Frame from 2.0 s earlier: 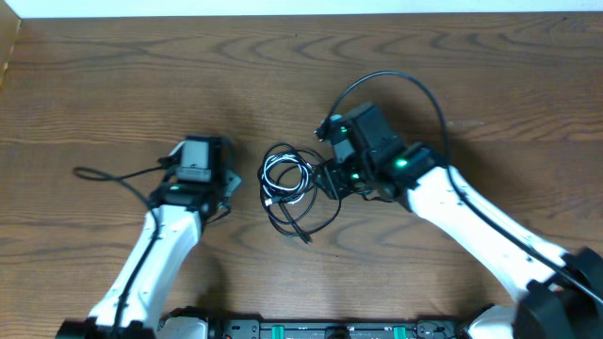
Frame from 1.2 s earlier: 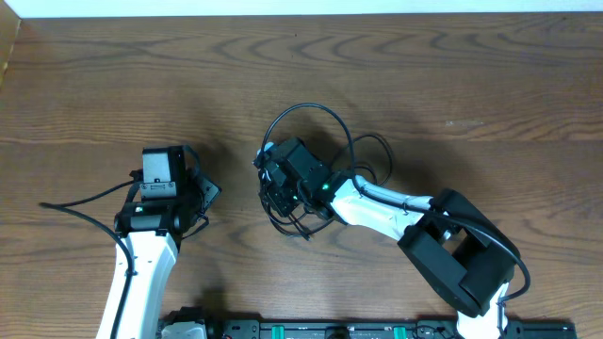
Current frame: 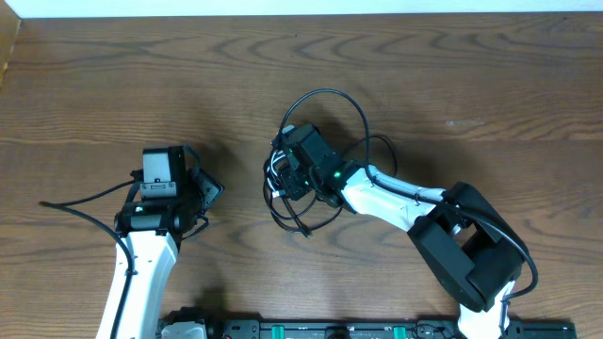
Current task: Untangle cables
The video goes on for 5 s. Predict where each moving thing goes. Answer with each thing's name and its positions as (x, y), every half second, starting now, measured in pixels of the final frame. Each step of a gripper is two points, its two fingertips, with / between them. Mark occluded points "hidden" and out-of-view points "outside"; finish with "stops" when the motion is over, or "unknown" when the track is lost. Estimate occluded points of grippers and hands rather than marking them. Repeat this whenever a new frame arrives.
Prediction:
black cable: (317, 187) (315, 188) (314, 189) (314, 189) (314, 189) (312, 188) (307, 184) (301, 180) (301, 180) (303, 171) (303, 171)
white cable: (290, 174) (288, 178) (286, 181) (285, 184) (285, 185) (284, 183) (280, 182) stops
robot's left gripper: (197, 201)/(215, 180) (197, 201)/(215, 180) (197, 202)/(215, 180) (197, 203)/(215, 182) (197, 203)/(215, 182) (197, 203)/(215, 182) (197, 203)/(215, 182) (205, 200)/(225, 176) (221, 184)/(244, 166) (211, 185)/(235, 166) (209, 185)/(233, 166)
robot's right gripper: (280, 175)/(288, 169) (278, 180)/(286, 174) (275, 183)/(275, 183) (294, 151)/(294, 151) (268, 191)/(276, 184) (267, 187)/(277, 180) (275, 170)/(275, 170) (272, 152)/(272, 152) (280, 169)/(288, 163) (273, 216)/(283, 197) (273, 205)/(278, 195)

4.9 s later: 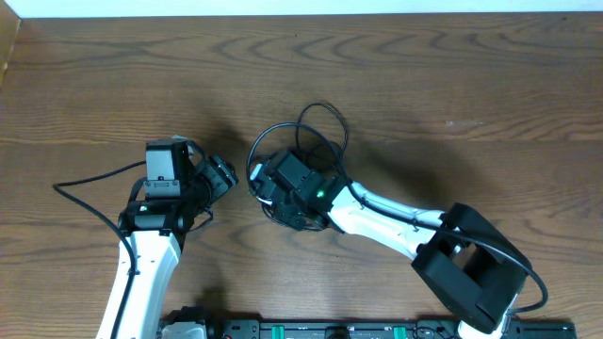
white cable: (276, 184) (276, 184) (281, 194) stops
robot's left gripper: (209, 185)/(233, 166) (209, 188)/(234, 169) (207, 190)/(235, 168) (216, 209)/(239, 173) (242, 224)/(251, 187) (252, 210)/(260, 189) (257, 202)/(262, 191) (258, 202)/(262, 191) (256, 200)/(260, 193) (258, 202)/(262, 193) (259, 197)/(260, 195)
robot's right gripper: (276, 206)/(280, 198) (273, 209)/(280, 194) (267, 181)/(267, 181) (268, 190)/(270, 185) (296, 173)/(302, 167) (318, 170)/(324, 166) stops

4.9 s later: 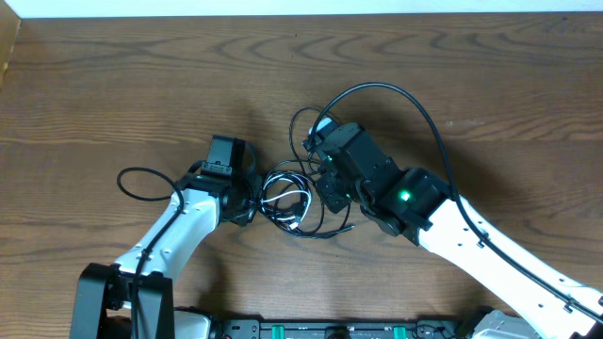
black cable: (304, 183) (296, 179) (290, 175) (289, 173) (316, 144) (321, 137) (323, 137) (352, 158) (368, 165) stops
white cable: (285, 200) (275, 183) (266, 169) (265, 165) (279, 142) (283, 136) (285, 136) (316, 158) (332, 171) stops
robot's left gripper: (260, 198)/(261, 196) (252, 146)/(253, 145) (254, 140)/(255, 139) (259, 134)/(260, 133) (269, 143)/(270, 143) (239, 156)/(243, 153) (229, 164)/(241, 153) (227, 168)/(243, 154) (230, 173)/(246, 158) stops
robot's right gripper: (321, 170)/(323, 169) (331, 161)/(339, 158) (296, 164)/(311, 161) (275, 173)/(291, 170) (314, 144)/(334, 148) (338, 143)/(362, 141) (297, 137)/(318, 129) (347, 167)/(347, 167) (328, 160)/(350, 152) (324, 178)/(341, 173) (340, 175)/(355, 177)

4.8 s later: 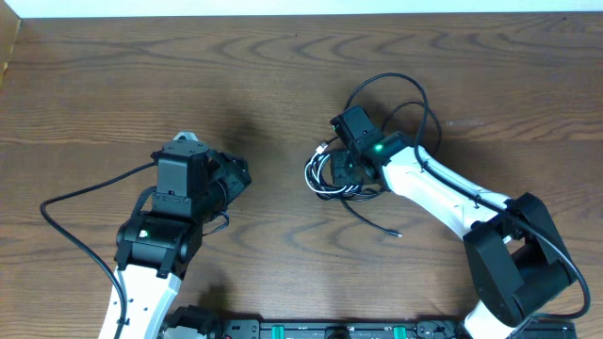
robot's left gripper: (229, 177)/(246, 161) (229, 179)/(247, 162) (225, 183)/(249, 161) (225, 183)/(249, 162) (225, 187)/(249, 165) (225, 187)/(249, 165) (250, 190)/(276, 171) (309, 203)/(328, 180) (318, 192)/(328, 174) (319, 191)/(327, 179) (320, 189)/(321, 187)
robot's right gripper: (335, 172)/(353, 171) (336, 178)/(353, 182) (318, 186)/(337, 196) (315, 177)/(330, 191) (321, 189)/(321, 189) (311, 166)/(311, 166) (378, 164)/(392, 165) (431, 163)/(450, 170) stops

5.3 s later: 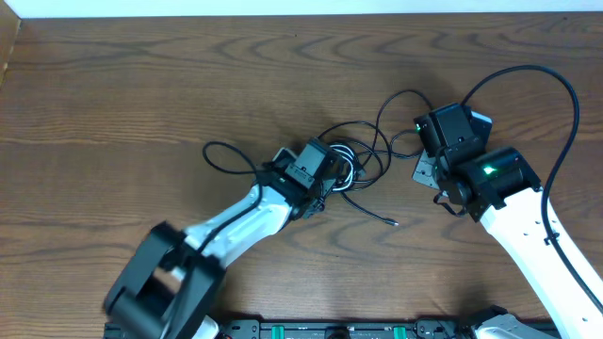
black cable: (365, 156) (371, 164) (371, 164) (394, 144) (408, 146) stops
white cable: (331, 167) (341, 175) (339, 176) (364, 195) (386, 187) (387, 182) stops
robot's left gripper: (324, 185)/(325, 184) (327, 159)/(328, 158) (335, 161)/(336, 160) (270, 165)/(272, 165) (257, 167)/(260, 166) (258, 169)/(264, 167) (257, 171)/(263, 169) (255, 173)/(264, 170) (254, 176)/(264, 172) (254, 176)/(266, 172) (306, 174)/(328, 170)
robot's right gripper: (428, 161)/(453, 171) (391, 158)/(415, 166) (347, 185)/(365, 187) (398, 177)/(415, 180) (401, 168)/(419, 171) (362, 149)/(387, 144) (381, 167)/(402, 168) (398, 191)/(412, 197) (403, 188)/(403, 188) (378, 160)/(388, 161) (435, 159)/(453, 166)

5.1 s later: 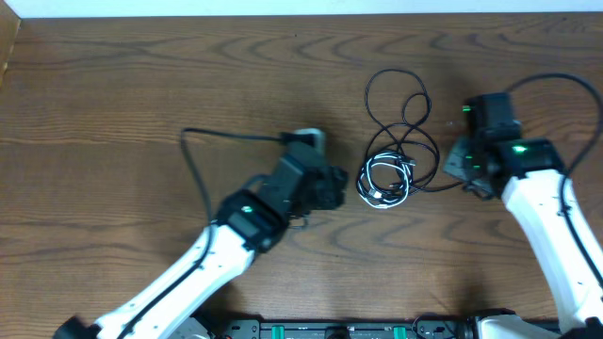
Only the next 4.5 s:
white cable: (384, 180) (385, 180) (387, 179) (389, 178) (399, 171) (399, 179) (390, 173) (373, 162) (366, 174) (359, 180)
robot's left gripper: (327, 176)/(351, 177) (383, 189)/(412, 208) (408, 189)/(427, 205) (402, 189)/(411, 197) (407, 178)/(409, 179) (403, 165)/(405, 166) (385, 129)/(387, 130) (300, 126)/(303, 126) (327, 154)/(329, 153) (282, 167)/(283, 166)
robot's right gripper: (459, 164)/(478, 173) (490, 178)/(505, 189) (503, 181)/(518, 192) (501, 184)/(516, 194) (492, 182)/(506, 193) (421, 167)/(442, 178) (401, 183)/(420, 190) (403, 181)/(417, 186) (403, 179)/(418, 185) (396, 179)/(416, 185)

